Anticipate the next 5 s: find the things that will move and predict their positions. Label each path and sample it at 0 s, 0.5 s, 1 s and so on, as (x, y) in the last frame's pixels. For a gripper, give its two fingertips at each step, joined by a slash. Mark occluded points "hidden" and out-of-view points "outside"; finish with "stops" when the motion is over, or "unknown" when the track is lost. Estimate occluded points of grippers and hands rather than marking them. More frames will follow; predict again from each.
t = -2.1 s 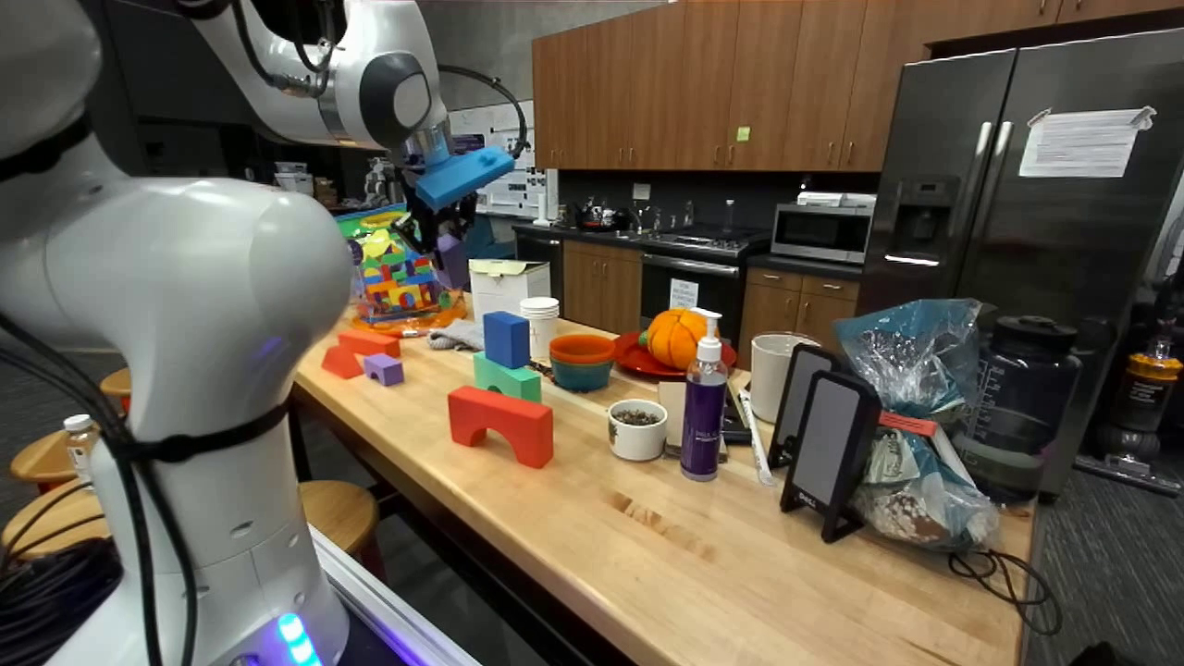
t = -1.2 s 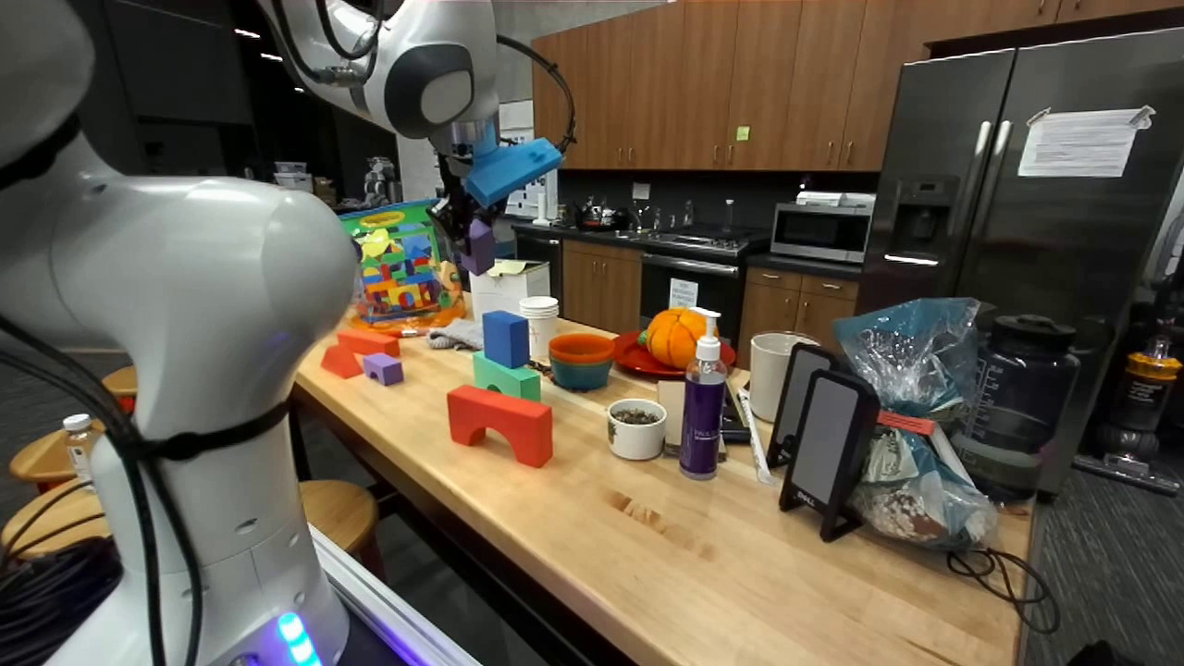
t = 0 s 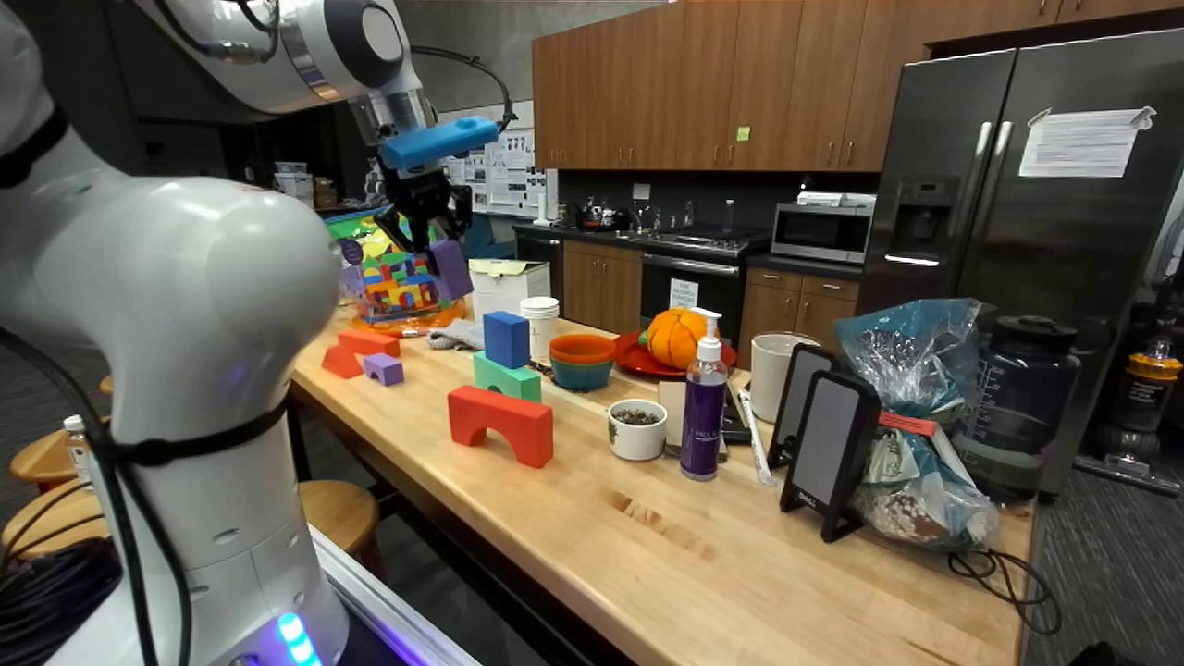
purple rectangular block: (451, 270) (467, 263) (485, 260) (497, 267) (502, 274) stops
gripper: (461, 265)/(439, 275) (476, 258)/(453, 268) (496, 255)/(474, 264) (507, 265)/(487, 272) (513, 275)/(494, 281) stops

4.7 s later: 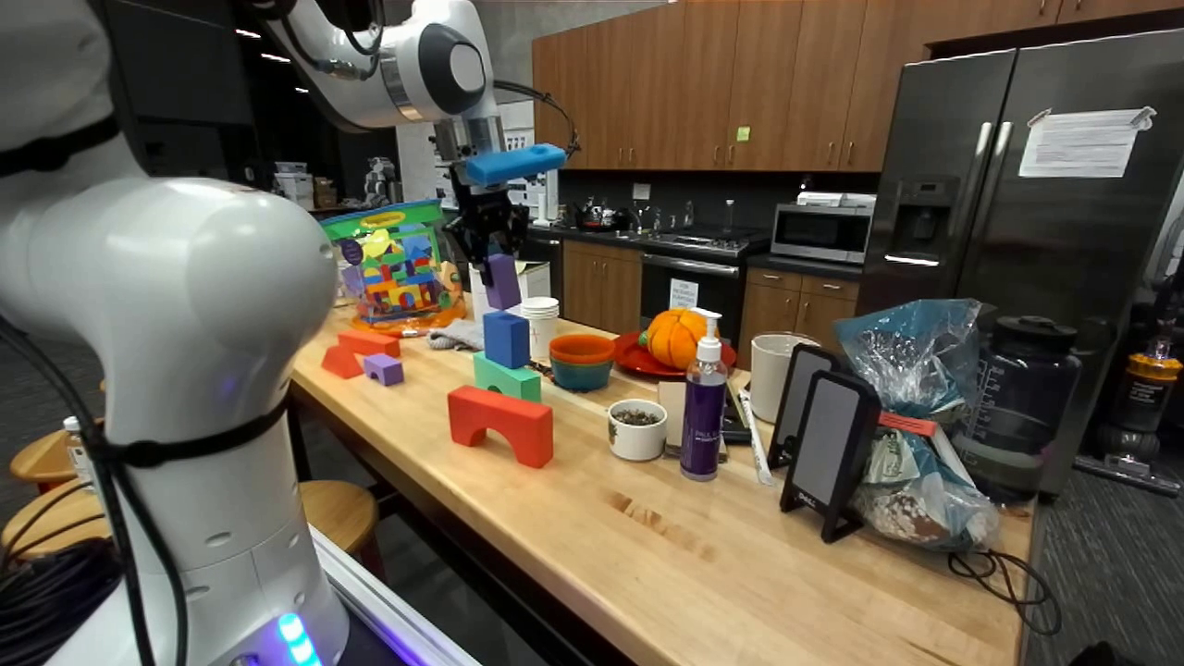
gripper: (511, 278)/(491, 286) (514, 280)/(494, 288) (514, 284)/(494, 292) (514, 284)/(494, 291) (514, 288)/(494, 295) (518, 284)/(489, 295) (525, 275)/(480, 291) (522, 270)/(479, 287) (505, 266)/(464, 284) (463, 276)/(426, 294) (449, 296)/(415, 316)

